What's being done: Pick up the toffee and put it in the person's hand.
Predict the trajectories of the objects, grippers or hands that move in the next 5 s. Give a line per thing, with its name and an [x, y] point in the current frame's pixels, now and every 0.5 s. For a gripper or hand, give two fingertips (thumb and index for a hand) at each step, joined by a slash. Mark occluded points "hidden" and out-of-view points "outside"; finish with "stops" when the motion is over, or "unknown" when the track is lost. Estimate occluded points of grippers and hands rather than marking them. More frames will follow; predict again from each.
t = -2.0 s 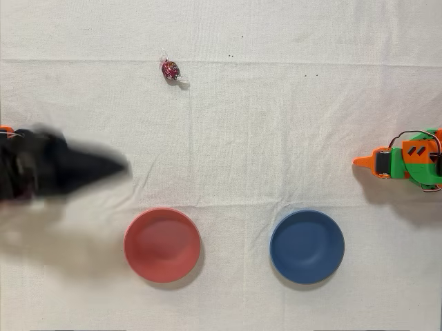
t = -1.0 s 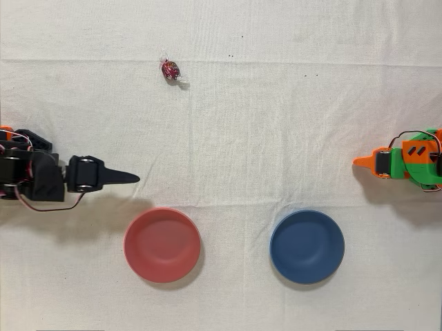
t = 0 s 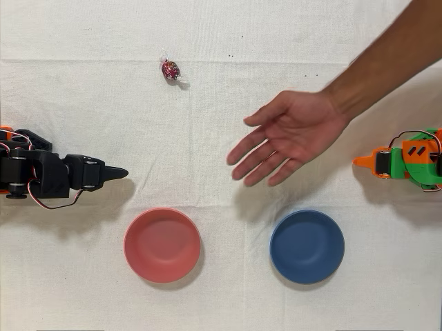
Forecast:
red wrapped toffee: [171, 70] [171, 70] [171, 70] [171, 70] [171, 70] [171, 70] [171, 70] [171, 70] [171, 70] [174, 69] [182, 77]
person's hand: [245, 121]/[229, 162] [235, 119]/[219, 161] [233, 116]/[217, 161] [229, 115]/[212, 159] [229, 118]/[212, 163] [228, 116]/[211, 162] [227, 112]/[211, 159] [226, 110]/[211, 156] [225, 108]/[211, 154] [225, 106]/[210, 151] [224, 99]/[210, 149]
gripper: [123, 171]/[123, 171] [130, 164]/[130, 164] [144, 138]/[144, 138] [142, 116]/[142, 116] [147, 104]/[156, 97] [160, 87]/[172, 77] [165, 78]/[177, 66] [168, 74]/[180, 61] [170, 73]/[178, 64] [169, 73]/[175, 66] [180, 67]/[186, 59]

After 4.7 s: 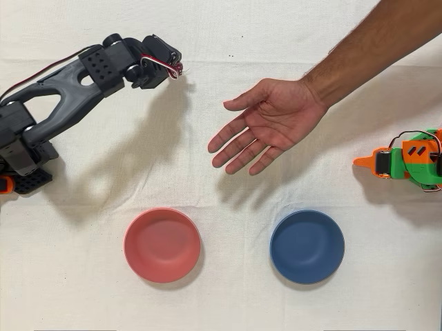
red wrapped toffee: [175, 68] [187, 83] [205, 107] [229, 114] [247, 111] [238, 126] hidden hidden hidden hidden hidden
person's hand: [224, 104]/[210, 150] [223, 95]/[210, 148] [221, 82]/[207, 150] [218, 70]/[203, 146] [211, 63]/[197, 141] [209, 66]/[197, 137] [312, 63]/[322, 72] outside outside outside outside
gripper: [172, 69]/[178, 61] [185, 72]/[191, 64] [203, 109]/[210, 101] [227, 115]/[233, 107] [246, 111]/[251, 102] [246, 112]/[252, 99] [234, 131]/[239, 124] [185, 192]/[185, 192] [138, 189]/[138, 189] [132, 179]/[132, 179] [131, 166]/[131, 166]

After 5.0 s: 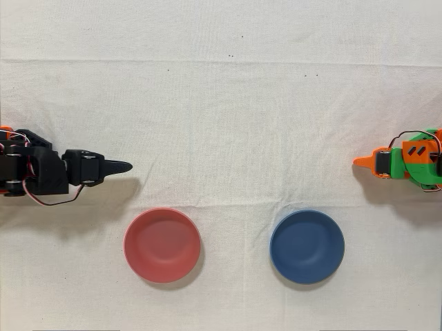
gripper: [131, 166]/[131, 166] [131, 162]/[131, 162] [127, 161]/[127, 161] stops

